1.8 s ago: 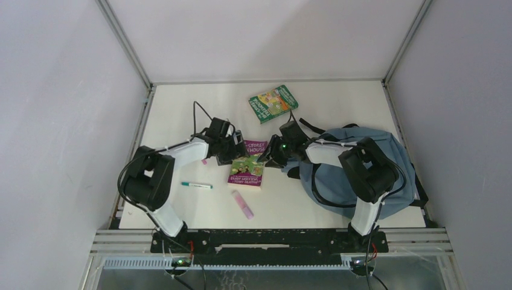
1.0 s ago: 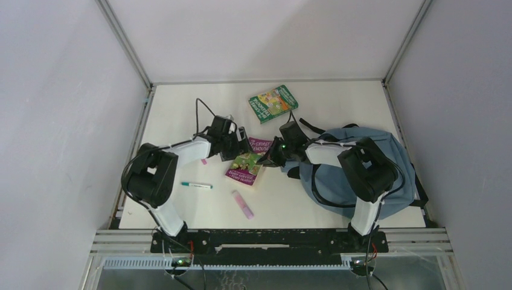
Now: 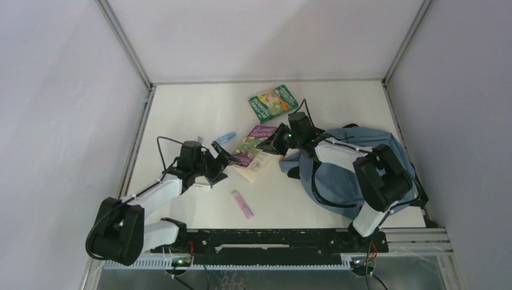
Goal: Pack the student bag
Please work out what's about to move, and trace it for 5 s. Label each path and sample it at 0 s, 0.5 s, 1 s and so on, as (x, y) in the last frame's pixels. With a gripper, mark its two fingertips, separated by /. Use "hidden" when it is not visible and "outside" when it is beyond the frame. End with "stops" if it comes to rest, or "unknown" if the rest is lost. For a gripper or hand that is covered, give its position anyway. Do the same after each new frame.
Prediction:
purple paperback book: (255, 151) (254, 151) (254, 152) (250, 154) (250, 154) (253, 143) (266, 143) (282, 150) (300, 164) (322, 164) hidden
robot's left gripper: (227, 174)/(238, 160) (232, 169)/(241, 155) (233, 166)/(240, 155) (233, 161)/(235, 158) (231, 160)/(233, 157) (233, 146)/(235, 144) (238, 138)/(240, 136) (259, 147)/(260, 145) (277, 157)/(279, 155) (310, 156)/(312, 153) (327, 161)/(329, 159)
robot's right gripper: (259, 147)/(259, 147) (257, 145)/(257, 145) (257, 145)/(257, 145) (259, 147)/(263, 153) (269, 149)/(275, 155) (293, 134)/(314, 141) (317, 158)/(332, 163) (334, 156)/(334, 156) (330, 153)/(330, 153) (323, 151)/(323, 151) (318, 149)/(318, 149)

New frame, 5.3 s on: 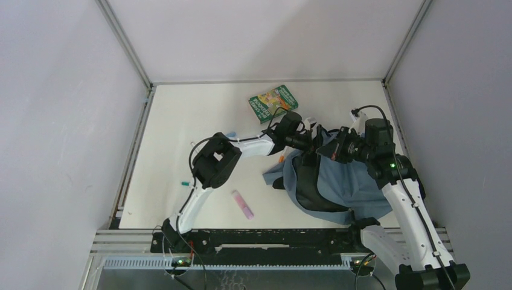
green paperback book: (273, 103) (273, 103) (273, 103) (273, 103) (273, 103) (273, 103) (273, 103) (272, 104) (265, 111) (259, 118) (260, 119)
robot's left gripper: (324, 166)/(336, 154) (312, 160)/(327, 153) (271, 157)/(286, 150) (238, 144)/(255, 137) (229, 136)/(247, 128) (234, 123)/(251, 114) (236, 121)/(252, 111) (240, 115)/(254, 104) (241, 118)/(254, 106) (237, 106)/(252, 96) (235, 124)/(252, 115)
robot's right gripper: (318, 151)/(318, 151) (325, 152)/(325, 152) (324, 159)/(324, 159) (314, 174)/(319, 176) (319, 165)/(334, 170) (306, 124)/(320, 130) (296, 106)/(308, 114) (290, 91)/(301, 101) (274, 106)/(285, 115) (271, 121)/(283, 129) (281, 97)/(292, 105)

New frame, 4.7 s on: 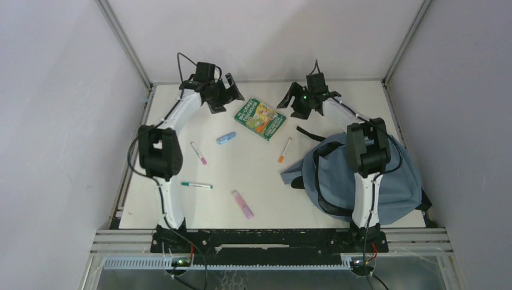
green paperback book: (260, 119) (260, 119) (260, 124) (257, 127) (257, 127) (257, 130) (256, 134) stops
robot's left gripper: (227, 110)/(243, 100) (244, 135)/(261, 126) (243, 129)/(258, 120) (250, 116)/(264, 107) (240, 107)/(257, 100) (230, 151)/(246, 140) (237, 151)/(251, 139) (239, 151)/(252, 138) (239, 151)/(252, 138) (236, 152)/(250, 139) (230, 156)/(243, 143)
robot's right gripper: (280, 107)/(293, 114) (278, 107)/(288, 115) (272, 127)/(282, 133) (256, 147)/(267, 150) (269, 126)/(283, 129) (273, 100)/(284, 106) (262, 116)/(270, 119) (274, 129)/(281, 131) (275, 130)/(275, 130) (271, 122)/(271, 122) (271, 120)/(271, 120)

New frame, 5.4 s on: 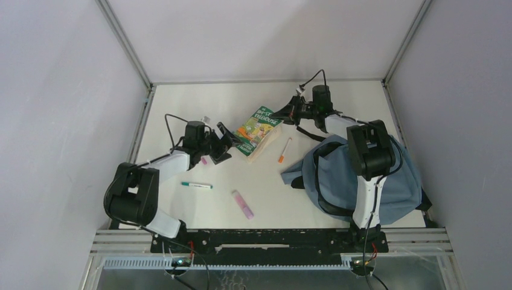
green paperback book: (257, 133) (257, 131) (256, 131) (251, 122) (253, 133) (263, 145) (271, 153) (281, 160) (308, 170) (325, 170) hidden
robot's left gripper: (231, 155)/(243, 142) (239, 148)/(247, 138) (244, 139)/(245, 137) (240, 136)/(242, 133) (237, 137)/(239, 135) (247, 148)/(249, 146) (253, 151)/(255, 149) (265, 160)/(267, 158) (297, 165)/(299, 162) (321, 165)/(323, 162) (333, 164)/(336, 162)
robot's right gripper: (272, 117)/(272, 117) (270, 116)/(270, 116) (270, 117)/(270, 117) (272, 123)/(280, 131) (298, 154)/(317, 155) (318, 167)/(335, 169) (316, 167)/(334, 170) (333, 160)/(333, 160) (329, 159)/(329, 159) (326, 157)/(326, 157) (326, 156)/(326, 156)

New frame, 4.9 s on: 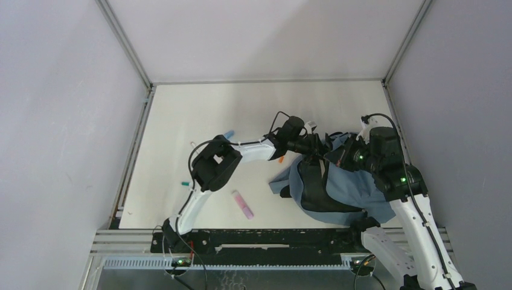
blue backpack: (349, 177) (348, 178) (348, 178) (347, 179) (346, 179) (346, 179) (345, 179) (343, 178) (341, 178) (340, 178) (335, 178)
white marker with orange cap: (285, 150) (285, 150) (285, 150) (285, 150) (285, 150) (285, 150) (285, 150) (285, 150) (286, 150) (283, 149) (268, 147)
robot's left gripper: (332, 165)/(334, 162) (327, 171)/(342, 162) (309, 167)/(326, 162) (284, 157)/(299, 150) (275, 154)/(293, 149) (256, 142)/(278, 141) (262, 150)/(282, 152) (266, 152)/(285, 156) (278, 145)/(293, 150) (281, 148)/(285, 149) (270, 147)/(271, 147)
robot's right gripper: (326, 156)/(326, 156) (325, 156)/(325, 156) (327, 155)/(327, 155) (317, 164)/(322, 165) (316, 166)/(332, 170) (339, 151)/(356, 159) (346, 160)/(357, 166) (335, 170)/(335, 170) stops

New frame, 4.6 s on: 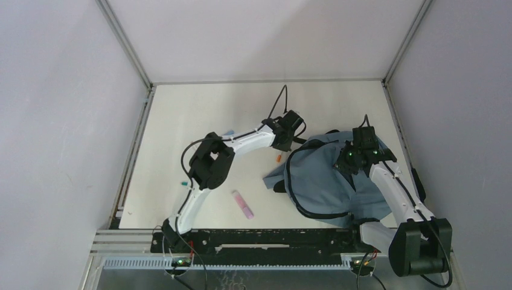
blue backpack: (339, 178) (333, 178) (311, 173) (299, 170) stops
white marker with orange cap: (282, 149) (263, 146) (254, 136) (262, 139) (268, 144) (273, 148) (277, 150) (281, 152) stops
robot's left gripper: (281, 148)/(283, 148) (262, 147)/(263, 148) (255, 134)/(256, 134) (259, 137)/(260, 137) (271, 145)/(272, 145) (275, 146)/(276, 146) (276, 147)/(277, 147) (282, 151)/(283, 151) stops
robot's right gripper: (334, 167)/(334, 167) (327, 170)/(327, 170) (298, 162)/(298, 162) (289, 146)/(294, 148) (305, 161)/(315, 162) (297, 163)/(312, 163) (305, 162)/(305, 162) (310, 156)/(317, 156) (305, 165)/(309, 165) (304, 160)/(316, 160) (304, 167)/(311, 166)

